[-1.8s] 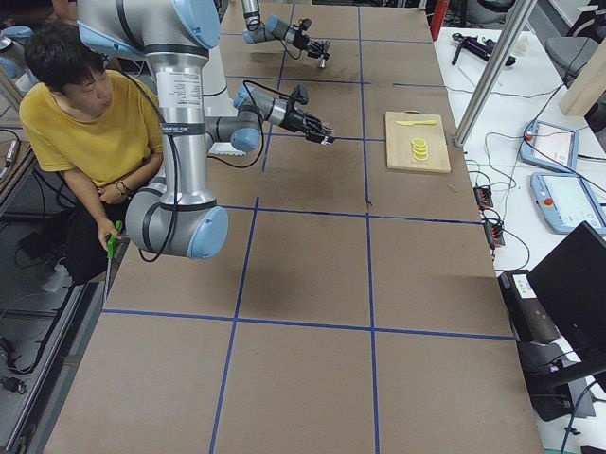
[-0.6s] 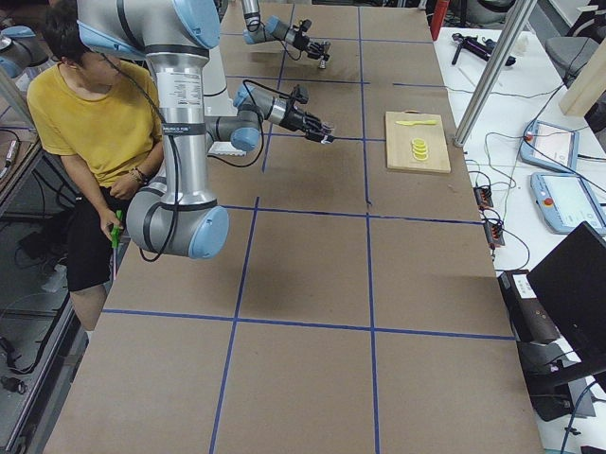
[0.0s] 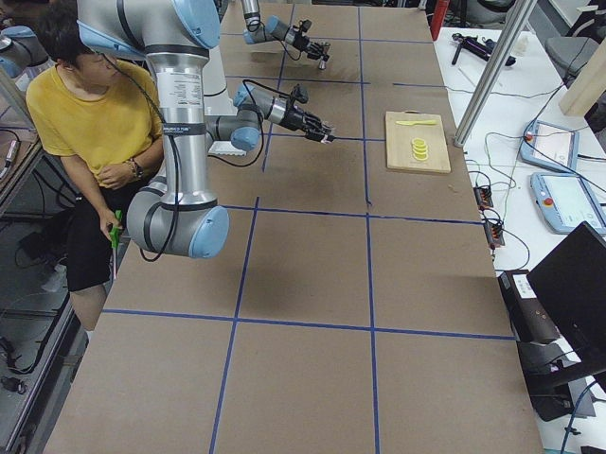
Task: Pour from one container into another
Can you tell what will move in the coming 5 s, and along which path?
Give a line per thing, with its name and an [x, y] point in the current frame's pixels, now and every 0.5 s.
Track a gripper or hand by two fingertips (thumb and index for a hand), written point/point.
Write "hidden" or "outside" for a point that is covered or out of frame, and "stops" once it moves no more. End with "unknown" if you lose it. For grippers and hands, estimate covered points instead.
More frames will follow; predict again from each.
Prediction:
small clear glass cup: [328, 133] [328, 132] [328, 130] [328, 129] [328, 132] [328, 135] [326, 145] [324, 159] [320, 174] [314, 188] [308, 203]
hand on the left: [120, 226]/[112, 239] [120, 226]/[111, 239] [120, 225]/[111, 239] [120, 225]/[111, 239] [121, 223]/[112, 237] [123, 222]/[113, 234] [120, 220]/[111, 232] [117, 218]/[109, 231] [114, 215]/[107, 228] [114, 213]/[108, 226] [114, 211]/[108, 223]
hand on the right: [98, 173]/[96, 180] [98, 150]/[94, 149] [99, 126]/[93, 119] [100, 109]/[92, 97] [100, 112]/[94, 103] [100, 115]/[95, 109] [104, 143]/[102, 144] [110, 181]/[111, 189] [112, 199]/[116, 211] stops
robot's left gripper: [327, 62]/[326, 64] [327, 62]/[325, 65] [327, 59]/[323, 66] [325, 61]/[321, 68] [317, 59]/[311, 65] [310, 58]/[303, 63] [314, 45]/[306, 51] [329, 26]/[321, 34] [339, 11]/[332, 19] [339, 3]/[333, 12] [337, 3]/[331, 11]
robot's right gripper: [331, 133]/[333, 140] [331, 132]/[333, 139] [331, 129]/[333, 137] [331, 129]/[333, 136] [331, 130]/[333, 137] [331, 132]/[333, 140] [331, 144]/[333, 152] [330, 162]/[330, 170] [331, 180]/[331, 190] [325, 205]/[325, 216] [316, 204]/[316, 215]

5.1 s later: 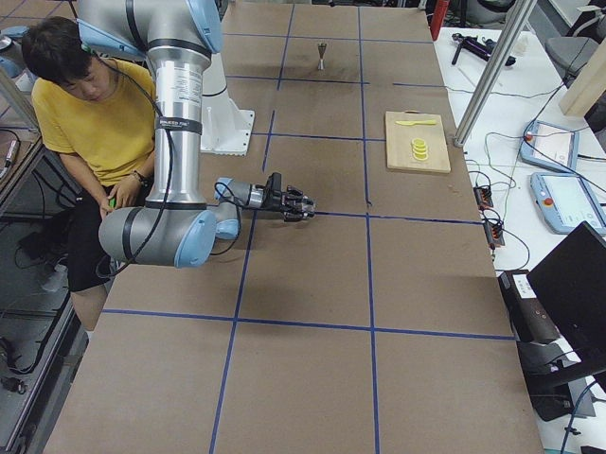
hand on the left: [114, 210]/[108, 222] [114, 210]/[108, 222] [114, 210]/[108, 222] [114, 210]/[108, 222] [114, 209]/[108, 221] [114, 205]/[111, 219] outside outside outside [119, 200]/[114, 211] [119, 200]/[114, 211]
robot's left gripper: [337, 3]/[331, 11] [337, 3]/[331, 11] [337, 3]/[331, 11] [337, 3]/[331, 11] [337, 2]/[332, 11] [338, 2]/[332, 11] [338, 3]/[332, 11] [342, 4]/[337, 13] outside/[344, 1] outside outside
robot's right gripper: [314, 204]/[314, 215] [313, 206]/[313, 216] [312, 206]/[312, 218] [310, 202]/[310, 221] [309, 195]/[309, 215] [308, 187]/[310, 207] [328, 198]/[333, 218] [348, 218]/[355, 242] [342, 238]/[350, 267] [328, 252]/[333, 283] [322, 256]/[327, 287]

